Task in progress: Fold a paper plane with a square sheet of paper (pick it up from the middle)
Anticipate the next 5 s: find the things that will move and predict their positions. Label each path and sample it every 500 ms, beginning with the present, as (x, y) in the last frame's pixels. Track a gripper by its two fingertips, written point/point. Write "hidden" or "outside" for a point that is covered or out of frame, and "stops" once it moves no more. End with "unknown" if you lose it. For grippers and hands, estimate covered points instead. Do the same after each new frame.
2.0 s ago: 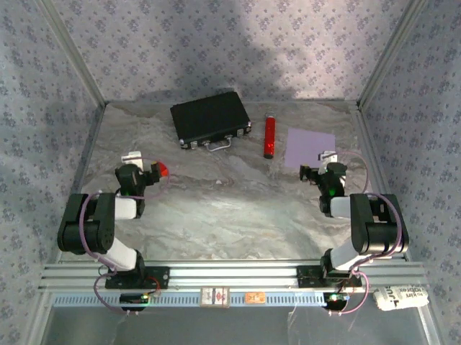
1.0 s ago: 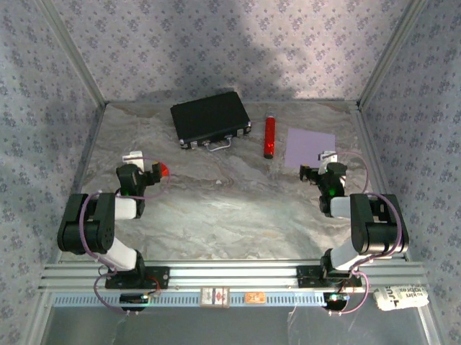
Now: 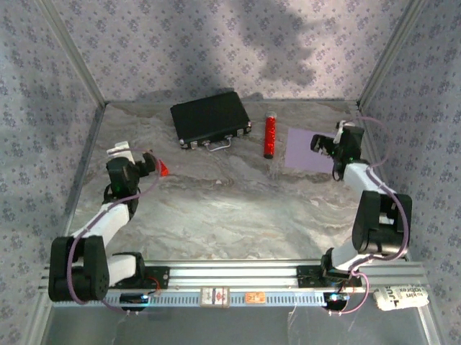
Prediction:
purple paper sheet: (310, 150) (311, 150) (311, 156) (307, 179) (302, 188) (297, 194) (279, 200) (251, 205) (234, 204) stops
robot's left gripper: (121, 158)/(146, 151) (143, 161)/(164, 154) (165, 175)/(185, 170) (175, 181)/(194, 177) (179, 185)/(198, 182) (178, 187)/(197, 184) (178, 189)/(197, 185) (178, 191)/(197, 187) (166, 185)/(186, 177) (176, 188)/(194, 182) (201, 190)/(219, 190)
robot's right gripper: (317, 140)/(340, 146) (303, 143)/(321, 154) (299, 146)/(315, 158) (289, 177)/(307, 190) (285, 183)/(305, 196) (286, 182)/(307, 192) (266, 195)/(287, 202) (228, 201)/(250, 203) (218, 200)/(240, 203) (221, 191)/(241, 198) (267, 184)/(287, 194)

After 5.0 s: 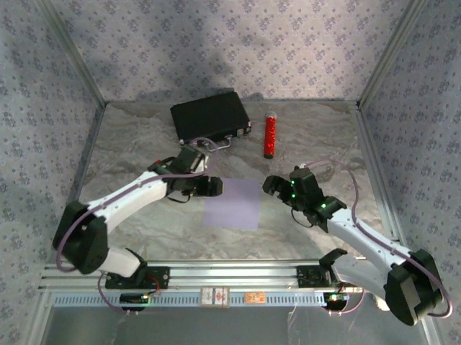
purple paper sheet: (232, 203) (232, 203) (232, 203) (232, 203) (232, 203) (232, 203) (232, 203) (232, 203) (235, 201) (242, 194) (249, 187)
robot's left gripper: (200, 190)/(219, 190) (215, 197)/(236, 200) (217, 201)/(239, 203) (219, 200)/(241, 202) (219, 201)/(241, 202) (219, 202)/(240, 204) (219, 202)/(240, 204) (223, 202)/(238, 204) (229, 201)/(238, 202) (238, 194)/(245, 192) (243, 189)/(248, 185)
robot's right gripper: (267, 184)/(287, 194) (268, 193)/(288, 202) (268, 197)/(290, 205) (268, 199)/(290, 207) (267, 200)/(289, 207) (267, 200)/(289, 207) (268, 201)/(290, 209) (271, 198)/(294, 206) (280, 192)/(300, 202) (289, 187)/(308, 198) (280, 186)/(298, 196)

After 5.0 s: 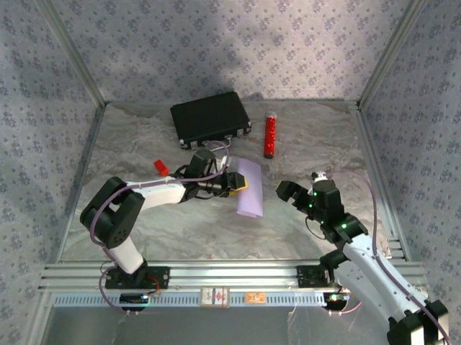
purple paper sheet: (249, 187) (245, 192) (240, 196) (236, 199) (233, 200) stops
robot's left gripper: (243, 189)/(247, 185) (238, 195)/(243, 191) (228, 202)/(237, 198) (222, 201)/(232, 198) (218, 199)/(228, 197) (217, 202)/(227, 200) stops
robot's right gripper: (280, 186)/(298, 196) (268, 189)/(287, 199) (263, 192)/(283, 201) (258, 192)/(277, 199) (255, 195)/(273, 201) stops

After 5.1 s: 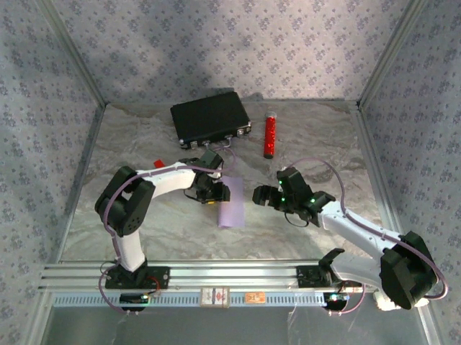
purple paper sheet: (231, 202) (231, 202) (231, 202) (231, 202) (234, 202) (239, 203) stops
robot's left gripper: (216, 202)/(226, 201) (216, 202)/(226, 201) (216, 202)/(226, 201) (216, 202)/(226, 201) (216, 202)/(227, 201) (222, 196)/(231, 194) (239, 194)/(239, 194) (233, 204)/(233, 204) (230, 203)/(231, 202) (229, 196)/(229, 196) (230, 193)/(230, 192)
robot's right gripper: (256, 196)/(275, 201) (254, 200)/(265, 203) (247, 200)/(247, 200) (237, 200)/(238, 200) (237, 203)/(238, 203) (246, 202)/(246, 202) stops

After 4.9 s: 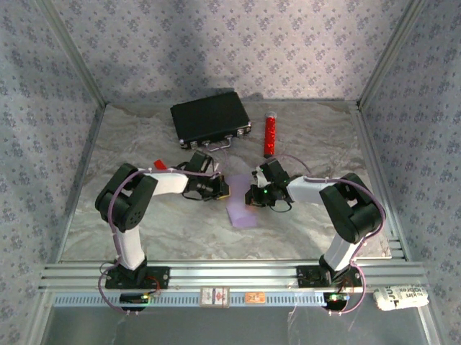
robot's left gripper: (229, 194)/(229, 194) (229, 191)/(229, 191) (230, 185)/(230, 185) (228, 186)/(228, 186) (227, 183)/(227, 183) (224, 178)/(224, 178) (222, 175)/(222, 174) (220, 170)/(220, 170) (235, 198)/(235, 198) (235, 204)/(235, 204) (232, 206)/(232, 206)

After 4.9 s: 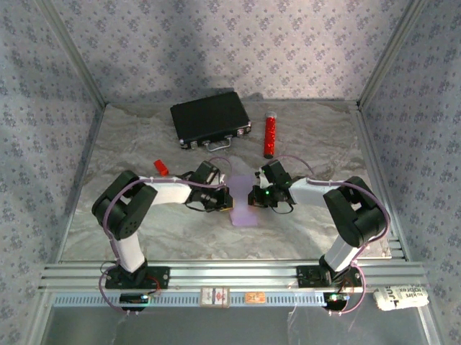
robot's left gripper: (233, 207)/(233, 207) (237, 203)/(237, 203) (233, 215)/(233, 215) (236, 212)/(237, 212) (234, 220)/(235, 220) (237, 216)/(237, 216) (236, 223)/(236, 223) (236, 222)/(237, 222) (237, 226)/(238, 226) (233, 231)/(233, 231) (226, 214)/(226, 214)

